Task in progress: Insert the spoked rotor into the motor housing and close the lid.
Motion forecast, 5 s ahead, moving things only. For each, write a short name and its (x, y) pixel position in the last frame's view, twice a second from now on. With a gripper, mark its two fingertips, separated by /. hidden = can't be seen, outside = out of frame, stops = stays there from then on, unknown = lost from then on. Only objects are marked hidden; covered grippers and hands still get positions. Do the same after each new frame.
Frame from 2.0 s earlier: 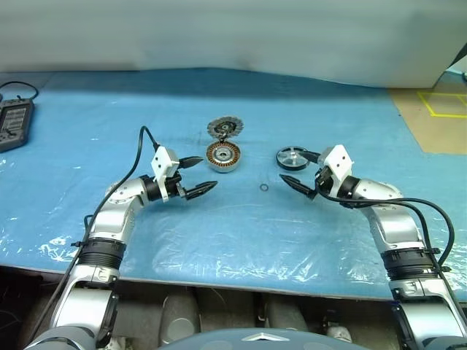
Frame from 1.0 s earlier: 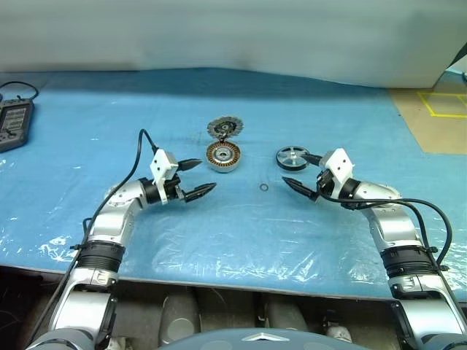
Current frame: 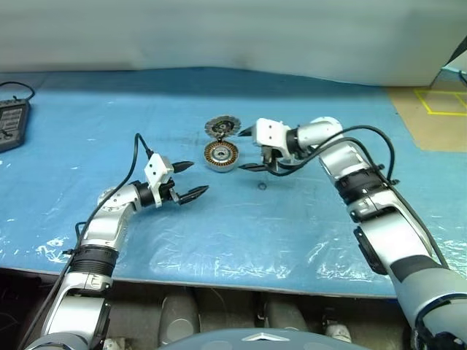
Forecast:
motor housing with lid: (222, 145) (219, 145) (217, 145) (218, 147) (220, 159) (223, 186) (227, 192) (230, 198) stops
left gripper: (194, 163)/(209, 187) (191, 165)/(206, 189) (188, 170)/(203, 192) (184, 170)/(201, 192) (179, 173)/(196, 195) (171, 179)/(188, 200) (174, 181)/(191, 202) (177, 180)/(193, 202) (181, 181)/(196, 203) (188, 185)/(201, 209) (189, 186)/(202, 210)
right gripper: (238, 135)/(238, 167) (227, 146)/(231, 174) (217, 153)/(224, 179) (218, 155)/(221, 174) (219, 167)/(222, 184) (222, 194)/(228, 214) (230, 191)/(233, 217) (238, 186)/(241, 219) (260, 186)/(256, 219) (276, 182)/(262, 203) (267, 181)/(257, 197)

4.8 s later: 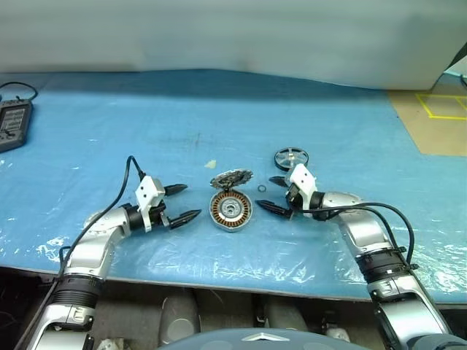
small dark ring washer: (262, 189) (263, 188) (264, 192) (257, 197) (244, 202) (231, 207) stops
left gripper: (188, 186)/(201, 210) (189, 186)/(203, 210) (191, 186)/(204, 211) (193, 189)/(206, 215) (195, 193)/(206, 222) (197, 198)/(207, 228) stops
right gripper: (269, 179)/(255, 201) (265, 184)/(260, 192) (265, 188)/(262, 196) (258, 192)/(256, 202) (244, 197)/(244, 207) (231, 202)/(233, 212) (230, 203)/(232, 212) (229, 205)/(230, 211) stops

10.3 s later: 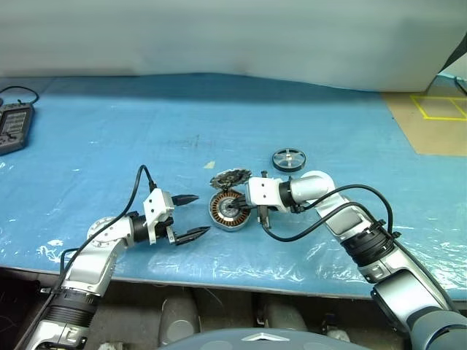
right gripper: (228, 203)/(230, 207) (231, 201)/(232, 206) (233, 202)/(233, 206) (232, 205)/(233, 209) (231, 208)/(233, 211) (239, 202)/(240, 206) (236, 199)/(237, 203) (234, 201)/(236, 206) (232, 205)/(234, 208) stops

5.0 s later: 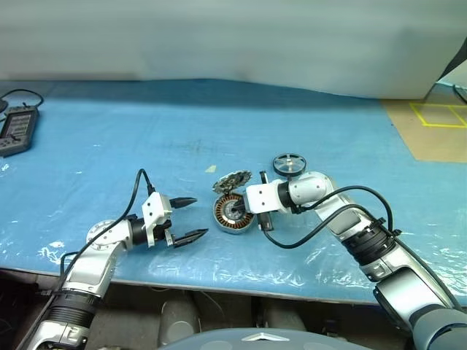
motor housing with lid: (233, 203) (235, 205) (238, 205) (247, 204) (247, 203) (247, 202) (245, 201) (240, 201) stops
small dark ring washer: (234, 210) (235, 211) (239, 212) (250, 211) (250, 210) (250, 208) (247, 208) (241, 208) stops
right gripper: (233, 206)/(233, 209) (232, 206)/(233, 211) (236, 209)/(237, 213) (247, 208)/(249, 212) (248, 207)/(250, 211) (252, 203)/(254, 208) (251, 203)/(253, 208) (246, 205)/(249, 211) (243, 206)/(247, 211) (242, 206)/(246, 211) (239, 205)/(240, 209)

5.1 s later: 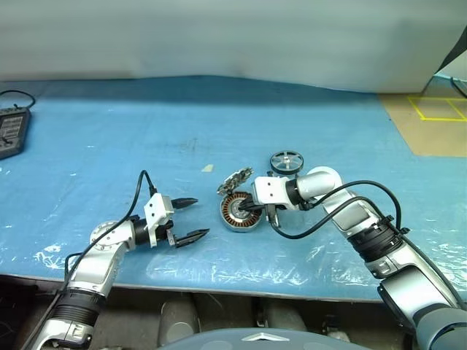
right gripper: (239, 205)/(239, 209) (239, 207)/(240, 211) (240, 208)/(241, 212) (241, 208)/(244, 212) (250, 197)/(254, 202) (270, 172)/(271, 178) (304, 153)/(300, 167) (301, 154)/(298, 167) (300, 160)/(296, 172) (299, 164)/(295, 172) (299, 167)/(295, 172)

